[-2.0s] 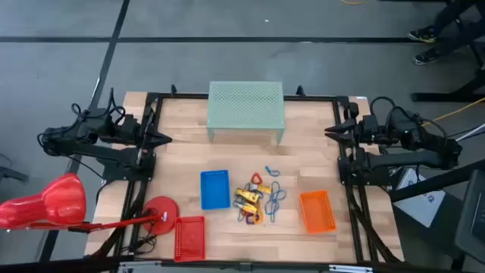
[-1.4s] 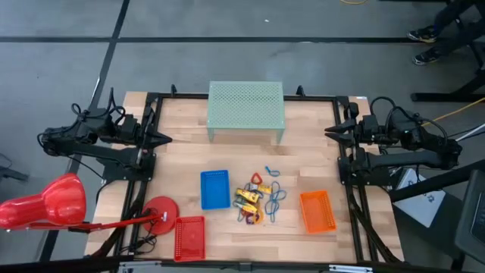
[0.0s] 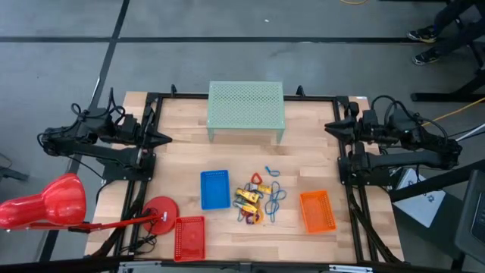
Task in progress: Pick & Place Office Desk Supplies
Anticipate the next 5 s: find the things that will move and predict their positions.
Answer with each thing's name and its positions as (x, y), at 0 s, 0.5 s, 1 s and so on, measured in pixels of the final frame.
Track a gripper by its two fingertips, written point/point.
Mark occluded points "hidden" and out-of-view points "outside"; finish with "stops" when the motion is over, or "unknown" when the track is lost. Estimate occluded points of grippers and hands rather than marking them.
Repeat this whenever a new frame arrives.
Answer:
left gripper: (172, 140)/(172, 139) (164, 130)/(164, 128) (164, 125)/(164, 122) (182, 133)/(182, 130) (212, 155)/(213, 150) (234, 171)/(238, 165) (254, 185)/(259, 177) (257, 190)/(262, 181) (257, 191)/(262, 182) stops
right gripper: (324, 125)/(324, 130) (316, 123)/(316, 128) (307, 121)/(307, 125) (303, 121)/(302, 125) (303, 122)/(301, 128) (302, 120)/(298, 130) stops

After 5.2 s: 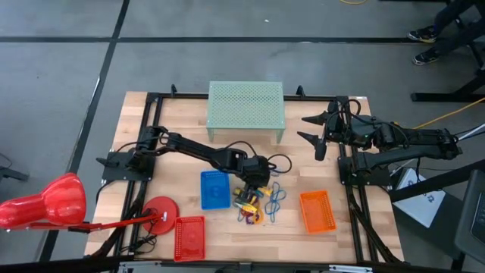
yellow glue bottle: (262, 190) (262, 190) (262, 190) (258, 190) (252, 189) (240, 185) (222, 180) (216, 182) (216, 184) hidden hidden
left gripper: (257, 192)/(261, 185) (256, 192)/(261, 185) (257, 191)/(260, 185) (253, 191)/(256, 185) (246, 190)/(249, 185) (233, 186)/(236, 181) (216, 182)/(218, 177) (211, 184)/(212, 177) (215, 186)/(218, 174) (231, 194)/(236, 182) (244, 202)/(250, 189)

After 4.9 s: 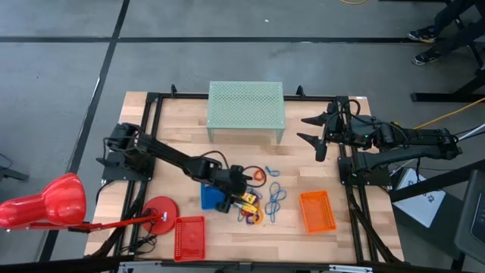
yellow glue bottle: (245, 196) (245, 196) (246, 195) (237, 186) (218, 183) (209, 187) stops
left gripper: (244, 202)/(250, 190) (241, 200)/(247, 189) (241, 198)/(245, 190) (232, 188)/(235, 182) (213, 185)/(215, 179) (205, 189)/(208, 179) (219, 195)/(224, 182) (242, 202)/(249, 189) (244, 209)/(250, 197) (241, 209)/(246, 200) (240, 203)/(243, 198)

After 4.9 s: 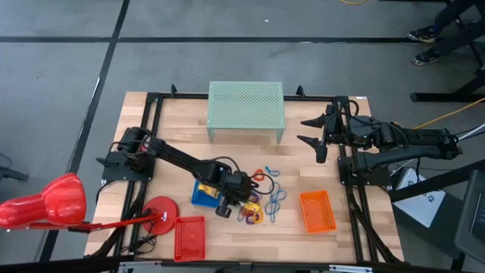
yellow glue bottle: (247, 204) (234, 192) (225, 188) (216, 186) (209, 185) stops
left gripper: (242, 206)/(246, 200) (229, 194)/(232, 188) (220, 190)/(223, 183) (212, 189)/(215, 180) (209, 187)/(212, 176) (222, 180)/(225, 168) (244, 172)/(244, 163) (251, 173)/(252, 165) (247, 173)/(248, 165) (236, 167)/(236, 158) (224, 165)/(224, 157)
right gripper: (300, 123)/(296, 136) (300, 123)/(296, 136) (300, 123)/(296, 136) (300, 123)/(296, 136) (300, 124)/(296, 137) (299, 124)/(295, 137) (289, 131)/(286, 145) (282, 144)/(280, 157) (279, 154)/(278, 165) (276, 165)/(276, 176) (272, 167)/(274, 177)

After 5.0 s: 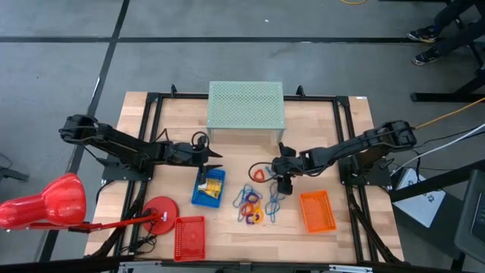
blue rubber band: (272, 171) (272, 171) (272, 170) (282, 174) (295, 178) hidden hidden (317, 209) hidden (317, 209) (317, 209)
right gripper: (272, 167)/(274, 177) (272, 168)/(274, 175) (273, 170)/(274, 173) (283, 173)/(284, 176) (295, 177)/(296, 180) (312, 201)/(313, 203) (315, 204)/(317, 208) (310, 202)/(316, 210) (298, 194)/(303, 203) (278, 189)/(283, 197) (278, 191)/(282, 199)

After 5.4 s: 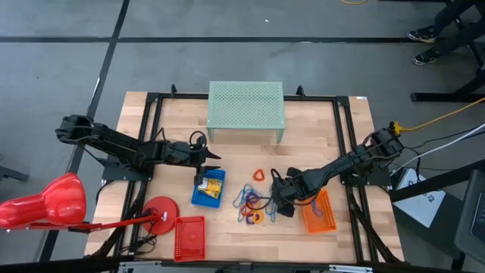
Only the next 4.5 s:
blue rubber band: hidden hidden hidden (284, 195) (301, 201) hidden hidden hidden (312, 205) (312, 205)
right gripper: (278, 193)/(282, 200) (280, 196)/(281, 199) (280, 195)/(281, 198) (285, 192)/(287, 195) (303, 198)/(305, 200) (309, 202)/(312, 205) (306, 199)/(310, 205) (297, 192)/(302, 200) (275, 181)/(278, 190) (270, 184)/(274, 193)

